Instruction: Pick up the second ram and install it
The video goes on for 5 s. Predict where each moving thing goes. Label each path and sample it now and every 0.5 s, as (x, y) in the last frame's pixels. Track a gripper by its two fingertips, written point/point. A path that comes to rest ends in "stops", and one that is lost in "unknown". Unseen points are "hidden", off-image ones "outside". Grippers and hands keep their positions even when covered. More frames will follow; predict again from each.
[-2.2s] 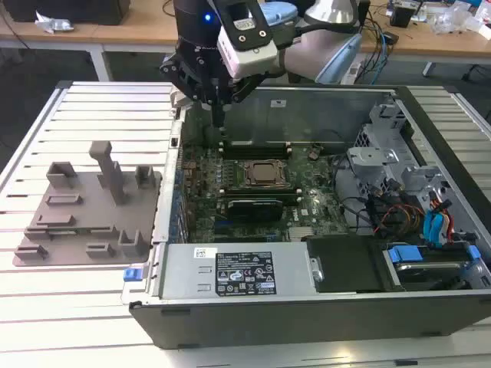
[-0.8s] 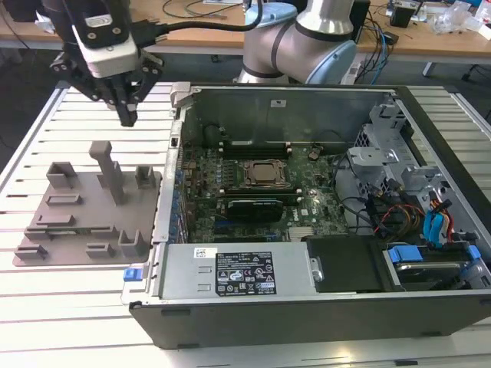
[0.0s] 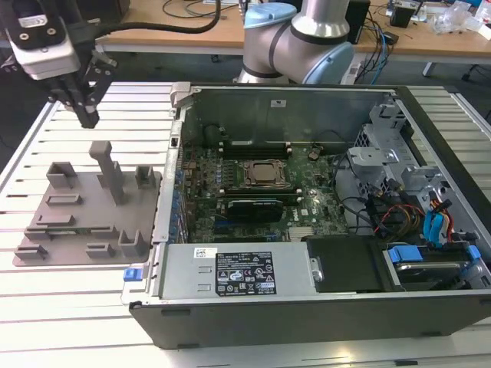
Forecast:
black two-finger gripper: (87, 128)/(94, 127) (70, 137)/(78, 135) (53, 146)/(62, 144) (42, 152)/(51, 150) (39, 153)/(48, 151) (38, 153)/(48, 151) (37, 153)/(46, 151) stops

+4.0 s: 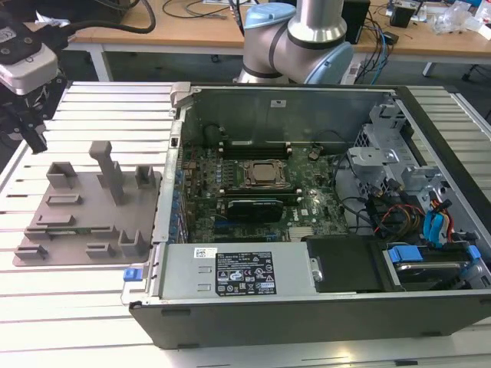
black two-finger gripper: (37, 153)/(44, 150) (37, 153)/(43, 150) (36, 153)/(43, 149) (36, 153)/(42, 149) (36, 153)/(42, 148) (35, 153)/(41, 148) (35, 153)/(40, 148) (34, 153)/(38, 149) (32, 153)/(36, 149) (30, 156)/(37, 146) (30, 162)/(39, 148)

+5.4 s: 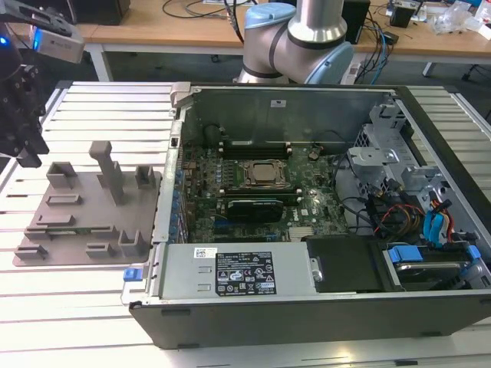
black two-finger gripper: (32, 166)/(41, 153) (38, 176)/(48, 163) (43, 185)/(53, 171) (46, 191)/(55, 177) (48, 197)/(56, 183) (51, 203)/(58, 189) (53, 210)/(60, 195) (57, 216)/(64, 201) (61, 221)/(67, 206) (63, 224)/(69, 209) (65, 228)/(70, 214)

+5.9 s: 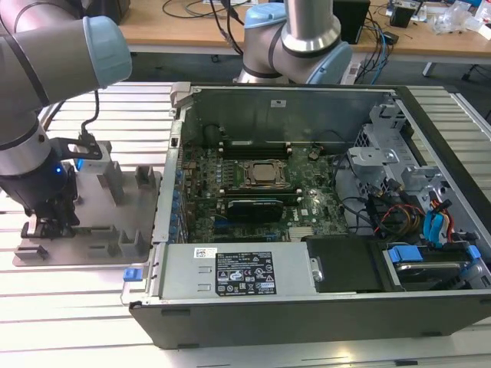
green RAM stick: (70, 231) (70, 231) (69, 230) (69, 230) (67, 227) (64, 223) (60, 217) (57, 211) (53, 205) (49, 199) (43, 191)
black two-finger gripper: (69, 237)/(74, 223) (70, 235)/(73, 225) (70, 234)/(73, 226) (70, 232)/(72, 227) (68, 229)/(69, 225) (64, 223)/(66, 219) (61, 217)/(62, 213) (57, 211)/(58, 207) (53, 205)/(54, 202) (48, 199)/(49, 196) (42, 192)/(43, 188)

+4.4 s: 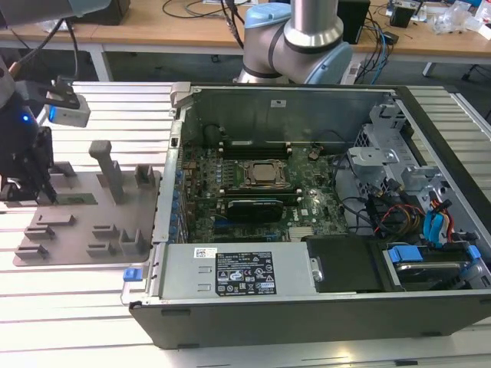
green RAM stick: (50, 200) (44, 192) (38, 183) (28, 169) (34, 161) (50, 158) (80, 157) (119, 156) (159, 156) (198, 156) (226, 156)
black two-finger gripper: (49, 201)/(51, 197) (43, 194)/(45, 190) (36, 185)/(38, 181) (25, 171)/(27, 167) (31, 163)/(33, 159) (48, 161)/(50, 157) (79, 159)/(80, 155) (118, 159)/(119, 155) (158, 158)/(158, 154) (197, 158)/(197, 153) (226, 158)/(226, 153)

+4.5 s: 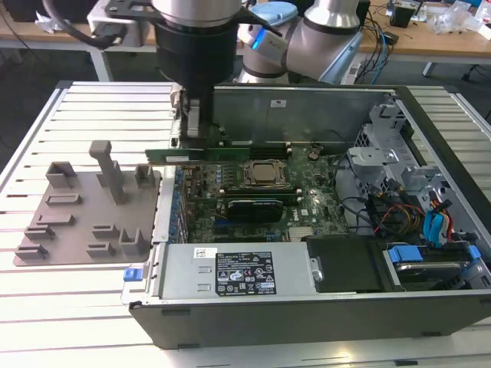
green RAM stick: (198, 156) (226, 156) (254, 156) (282, 156) (293, 149) (295, 145) (293, 143) (293, 144) (292, 145) (291, 147) (286, 154)
black two-finger gripper: (197, 158)/(197, 153) (226, 158)/(226, 153) (254, 158)/(254, 153) (282, 158)/(282, 153) (293, 151)/(293, 147) (296, 147)/(296, 143) (294, 145)/(294, 141) (293, 146)/(293, 142) (293, 147)/(293, 143) (291, 149)/(291, 146) (287, 156)/(287, 153)

